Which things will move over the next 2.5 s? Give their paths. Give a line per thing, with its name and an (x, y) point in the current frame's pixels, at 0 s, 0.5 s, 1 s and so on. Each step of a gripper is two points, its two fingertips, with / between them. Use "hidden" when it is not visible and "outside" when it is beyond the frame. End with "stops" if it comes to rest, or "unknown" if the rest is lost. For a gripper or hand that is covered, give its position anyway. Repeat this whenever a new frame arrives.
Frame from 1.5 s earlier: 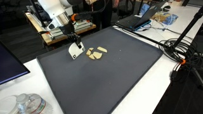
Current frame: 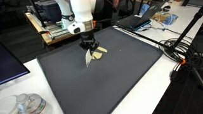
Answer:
white cutting blade: (88, 57) (93, 52) (97, 48) (101, 42) (103, 34) (105, 25)
gripper: (90, 55)/(91, 55) (92, 52)/(92, 52) (95, 46)/(95, 46) (100, 42)/(100, 42) (102, 37)/(102, 37) (104, 26)/(104, 26)

